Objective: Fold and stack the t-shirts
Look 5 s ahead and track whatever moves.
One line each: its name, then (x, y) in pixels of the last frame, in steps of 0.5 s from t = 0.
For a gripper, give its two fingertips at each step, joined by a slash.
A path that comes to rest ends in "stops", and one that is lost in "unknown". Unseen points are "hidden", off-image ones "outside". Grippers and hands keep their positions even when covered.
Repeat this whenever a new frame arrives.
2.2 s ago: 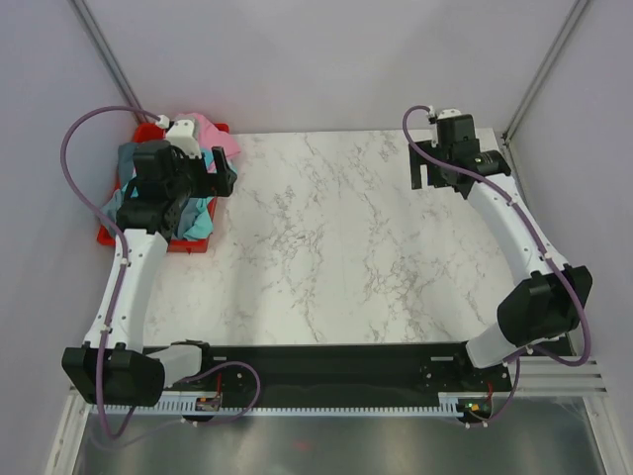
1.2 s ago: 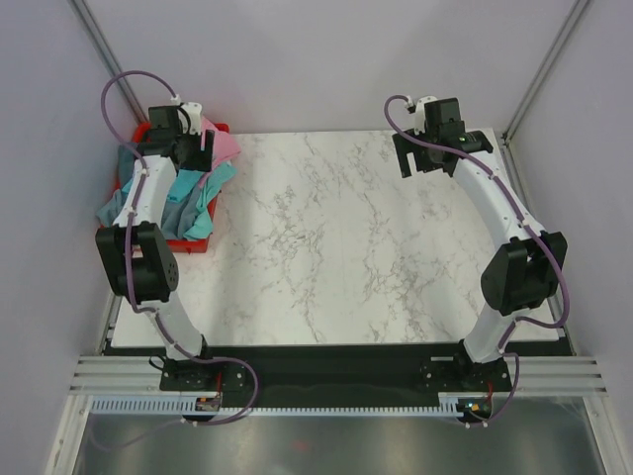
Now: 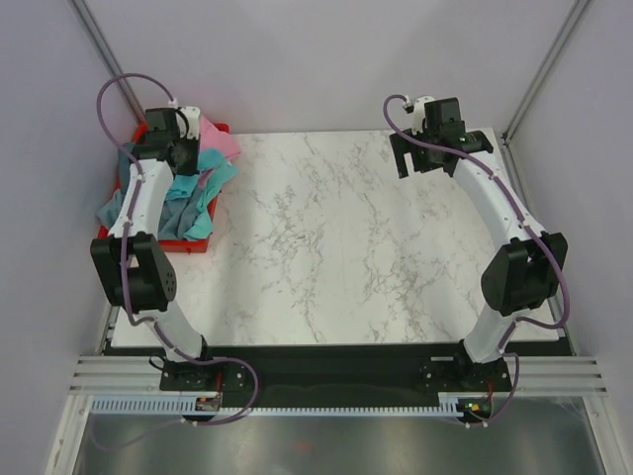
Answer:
teal t-shirt: (184, 178) (296, 160) (330, 218) (328, 220) (328, 220) (332, 212) (355, 163) (385, 131) (384, 115) (396, 125) (403, 154)
robot's left gripper: (195, 168)/(195, 168) (273, 138)/(275, 139) (268, 205)/(291, 213) (257, 210)/(282, 218) (259, 210)/(284, 218) (257, 207)/(282, 214) (257, 199)/(282, 207) (255, 192)/(281, 199) (256, 186)/(283, 194) (308, 204)/(329, 215) (327, 238)/(345, 256)
robot's right gripper: (399, 170)/(430, 160) (400, 167)/(431, 157) (378, 170)/(404, 160) (347, 208)/(363, 202) (343, 208)/(352, 205) (352, 187)/(352, 187) (374, 83)/(374, 83) (411, 64)/(411, 64) (405, 14)/(405, 14) (430, 3)/(430, 3) (415, 37)/(415, 37)

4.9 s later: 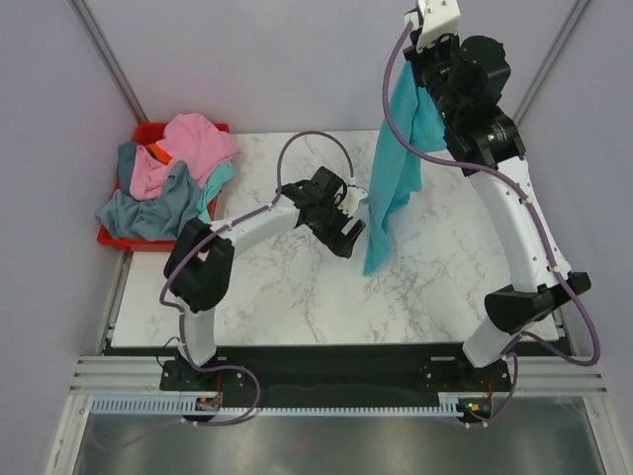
teal t-shirt: (405, 153) (392, 160) (405, 160) (401, 194) (391, 245) (364, 266) (357, 243) (356, 230) stops
robot's left gripper: (331, 237)/(349, 254) (347, 244)/(364, 264) (361, 255)/(365, 261) (339, 239)/(339, 239) (283, 209)/(283, 209) (270, 225)/(270, 225) (255, 181)/(268, 189) (255, 187)/(273, 194) (251, 203)/(267, 212) stops
robot's right gripper: (416, 36)/(416, 36) (417, 64)/(417, 64) (431, 60)/(431, 60) (445, 87)/(445, 87) (479, 167)/(479, 167) (436, 213)/(436, 213) (433, 171)/(433, 171) (424, 167)/(449, 163) (417, 195)/(436, 187) (423, 242)/(439, 235) (424, 251)/(433, 247)

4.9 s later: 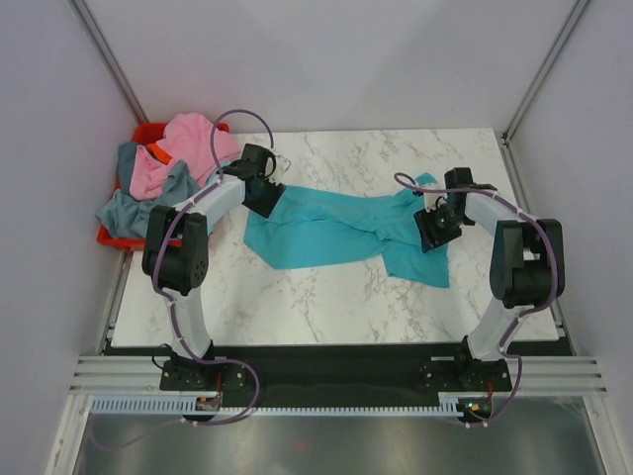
robot's left gripper: (251, 204)/(267, 214) (253, 205)/(269, 215) (256, 207)/(271, 216) (259, 207)/(274, 217) (260, 210)/(275, 220) (263, 212)/(278, 223) (263, 215)/(279, 226) stops
robot's right gripper: (423, 251)/(435, 245) (431, 240)/(431, 240) (431, 162)/(431, 162) (433, 185)/(446, 181) (428, 179)/(438, 177) (431, 174)/(439, 173) (429, 176)/(437, 175) stops

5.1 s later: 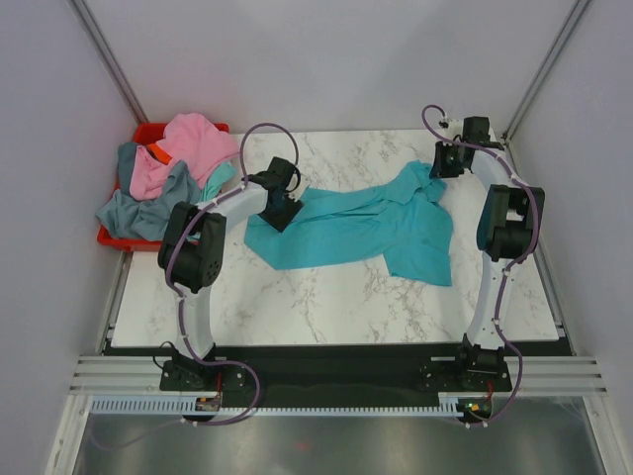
robot's left gripper: (266, 218)/(281, 229) (265, 216)/(280, 228) (262, 213)/(277, 225) (261, 215)/(276, 227) (261, 216)/(276, 228) (264, 211)/(279, 223) (265, 212)/(279, 224) (265, 212)/(279, 224) (255, 213)/(271, 225) (251, 214)/(271, 223) (241, 222)/(258, 224)
robot's right gripper: (431, 176)/(432, 176) (433, 172)/(433, 172) (448, 151)/(448, 151) (450, 189)/(450, 189) (432, 181)/(440, 184) (442, 169)/(450, 169) (440, 179)/(447, 179) (441, 186)/(442, 186) (441, 183)/(441, 183) (444, 175)/(444, 175) (443, 176)/(443, 176)

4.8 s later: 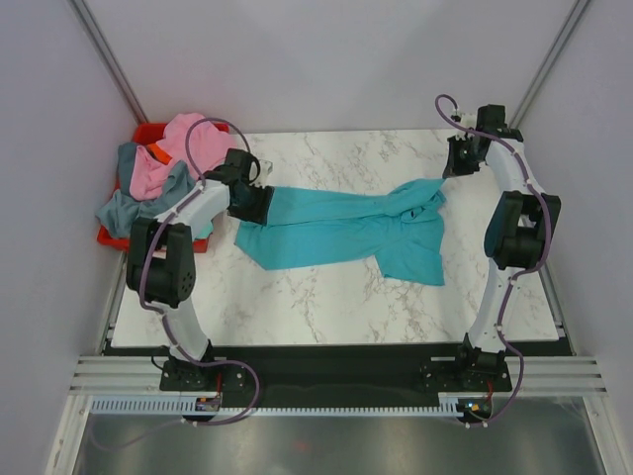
teal t-shirt: (350, 229) (350, 229) (350, 229) (350, 229) (350, 229) (350, 229) (351, 228) (358, 229) (367, 246) stops
robot's left gripper: (248, 219)/(265, 223) (244, 224)/(258, 226) (236, 223)/(250, 225) (240, 221)/(249, 222) (242, 220)/(248, 221) (244, 223)/(247, 224) (246, 219)/(246, 219) (247, 208)/(247, 208) (257, 235)/(257, 235) (273, 230)/(281, 236) (271, 219)/(282, 227)
robot's right gripper: (443, 176)/(443, 176) (443, 176)/(443, 176) (442, 178)/(442, 178) (441, 179)/(441, 179) (441, 179)/(441, 179) (440, 179)/(440, 179) (445, 175)/(445, 175) (466, 161)/(466, 161) (487, 188)/(487, 188) (456, 198)/(456, 198) (462, 182)/(462, 182)

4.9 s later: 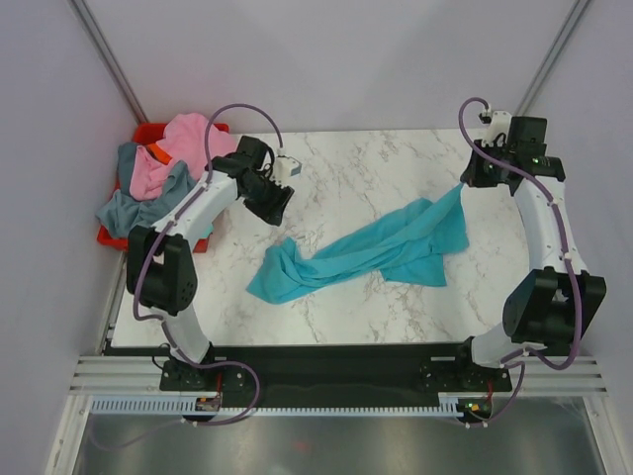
teal t-shirt: (368, 248) (368, 248) (368, 248) (368, 248) (368, 248) (369, 246) (381, 218) (392, 222) (417, 265) (370, 284) (364, 252)
robot's left gripper: (268, 214)/(280, 223) (284, 226)/(294, 231) (285, 237)/(294, 240) (288, 238)/(291, 239) (289, 243)/(293, 244) (291, 238)/(291, 238) (274, 168)/(274, 168) (229, 170)/(229, 170) (217, 147)/(217, 147) (264, 191)/(264, 191) (266, 164)/(266, 164)
robot's right gripper: (462, 178)/(462, 178) (463, 184)/(463, 184) (465, 185)/(465, 185) (467, 185)/(467, 185) (468, 185)/(468, 185) (474, 182)/(474, 182) (524, 130)/(524, 130) (574, 141)/(574, 141) outside (482, 160)/(482, 160) (448, 136)/(448, 136)

